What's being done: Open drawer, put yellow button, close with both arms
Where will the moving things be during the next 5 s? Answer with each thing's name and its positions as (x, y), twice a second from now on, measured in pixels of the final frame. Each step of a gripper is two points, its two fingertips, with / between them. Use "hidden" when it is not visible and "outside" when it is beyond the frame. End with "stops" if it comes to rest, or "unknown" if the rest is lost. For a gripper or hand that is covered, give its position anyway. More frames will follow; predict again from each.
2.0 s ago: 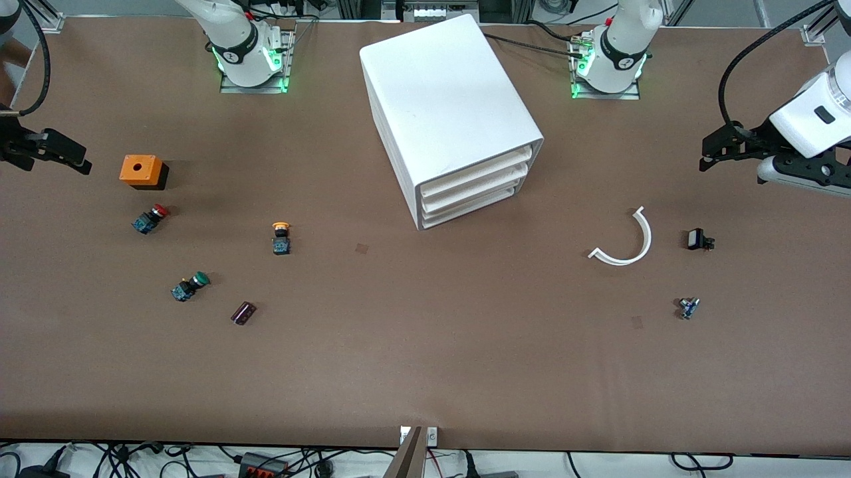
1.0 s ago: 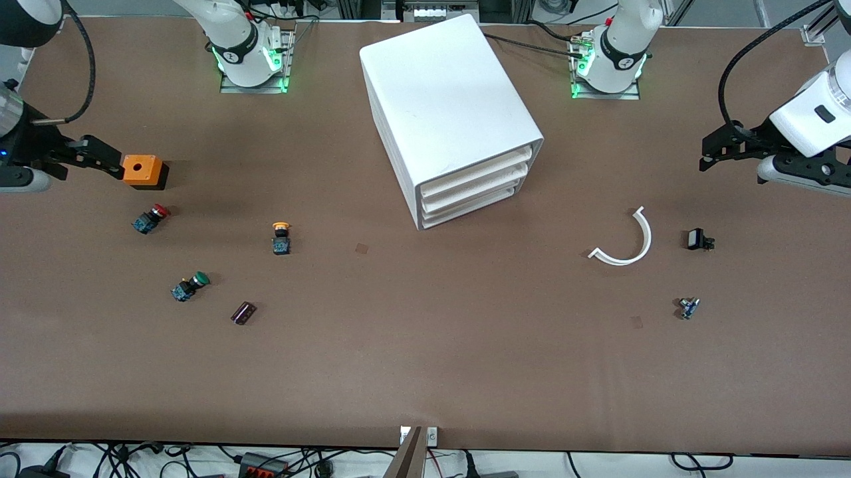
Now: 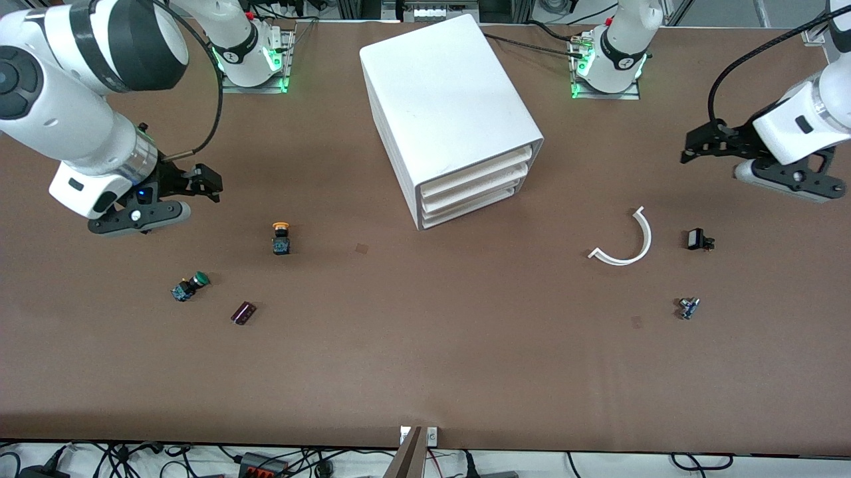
yellow push button: (281, 238) (281, 238) (281, 238) (281, 238) (281, 238) (281, 238) (281, 238) (281, 238) (281, 238) (272, 246) (261, 248)
white drawer: (467, 138) (467, 138) (467, 138) (467, 138) (467, 138) (467, 138) (472, 151) (486, 183) (493, 200) stops
robot's left gripper: (684, 159)/(731, 173) (613, 136)/(641, 158) (548, 188)/(553, 209) (519, 172)/(516, 193) (502, 169)/(499, 182) (496, 164)/(494, 173) (497, 168)/(496, 171) (519, 208)/(519, 211) (529, 224)/(528, 235) (559, 212)/(574, 225) (587, 210)/(629, 222)
robot's right gripper: (165, 209)/(214, 199) (176, 221)/(223, 212) (208, 238)/(250, 231) (231, 239)/(269, 233) (248, 228)/(284, 223) (257, 224)/(292, 221) (262, 228)/(295, 226) (264, 230)/(295, 228) (272, 230)/(289, 229) (268, 238)/(284, 238) (253, 236)/(271, 238)

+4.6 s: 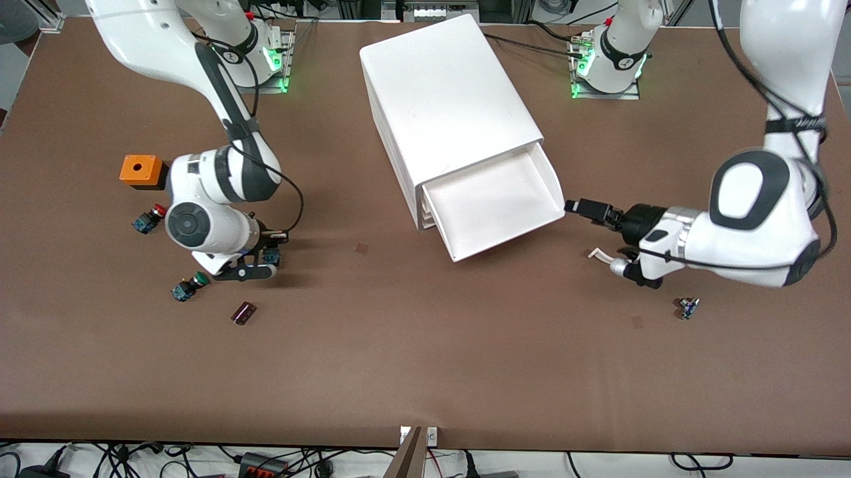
yellow push button: (270, 248) (261, 248) (339, 235) (417, 221) (471, 210) (485, 203) (487, 205) (487, 214) stops
robot's left gripper: (566, 206)/(590, 218) (595, 218)/(640, 228) (646, 241)/(696, 241) (667, 206)/(717, 204) (689, 177)/(741, 174) stops
robot's right gripper: (263, 241)/(279, 240) (260, 233)/(277, 237) (327, 210)/(342, 221) (422, 207)/(433, 222) (485, 202)/(493, 217) (499, 191)/(505, 207) (498, 195)/(504, 210) (498, 205)/(503, 221) (497, 192)/(507, 227) (489, 184)/(497, 226) (377, 217)/(401, 254)

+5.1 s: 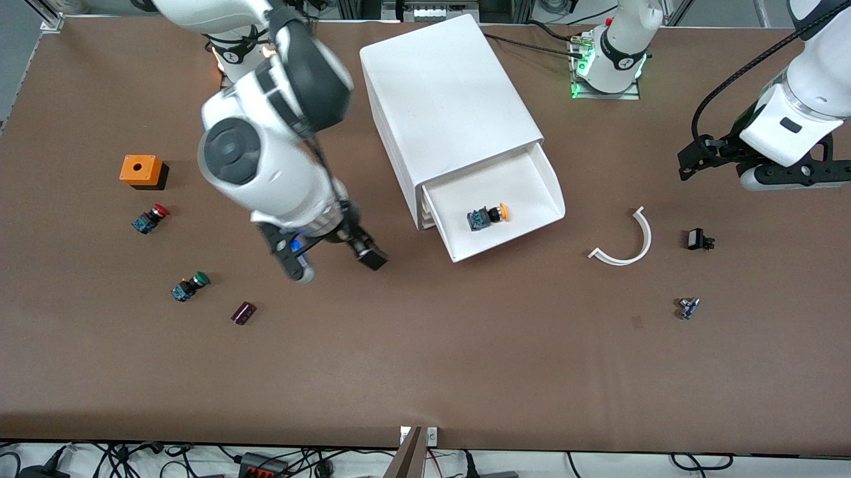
white drawer: (493, 200) (493, 200) (493, 200) (493, 200) (493, 200) (493, 200) (493, 200) (490, 194) (481, 171) (471, 149) (467, 138)
robot's left gripper: (683, 176)/(735, 173) (681, 175)/(734, 173) (679, 180)/(732, 177) (656, 188)/(706, 188) (611, 223)/(658, 223) (535, 254)/(576, 246) (512, 262)/(553, 253) (495, 252)/(534, 245) (472, 215)/(511, 209) (464, 194)/(502, 187) (481, 209)/(520, 201)
robot's right gripper: (355, 223)/(381, 258) (242, 254)/(274, 282) (190, 258)/(229, 278) (149, 256)/(190, 274) (70, 240)/(117, 252) outside/(53, 204) (7, 192)/(63, 198) (19, 180)/(74, 185) (30, 172)/(84, 177) stops

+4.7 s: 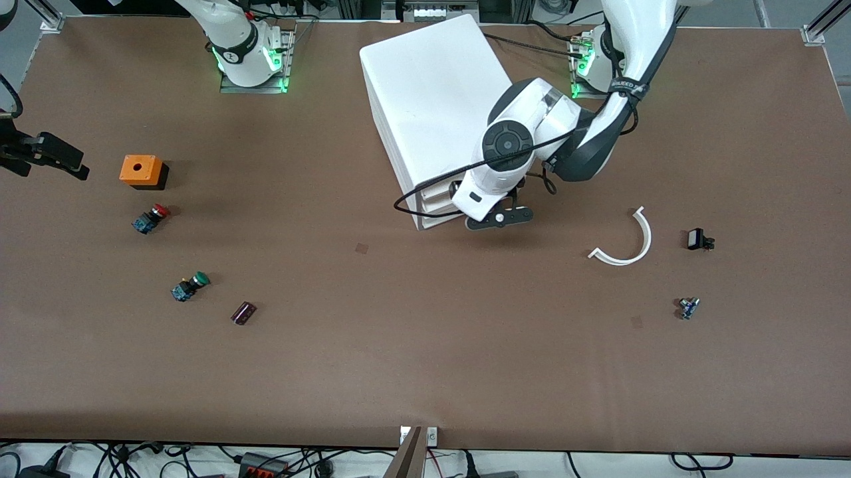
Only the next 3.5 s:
robot's left gripper: (464, 194)/(503, 188) (524, 227)/(565, 222) (616, 221)/(662, 224) (704, 181)/(757, 188) (691, 168)/(744, 175) (682, 161)/(735, 169) stops

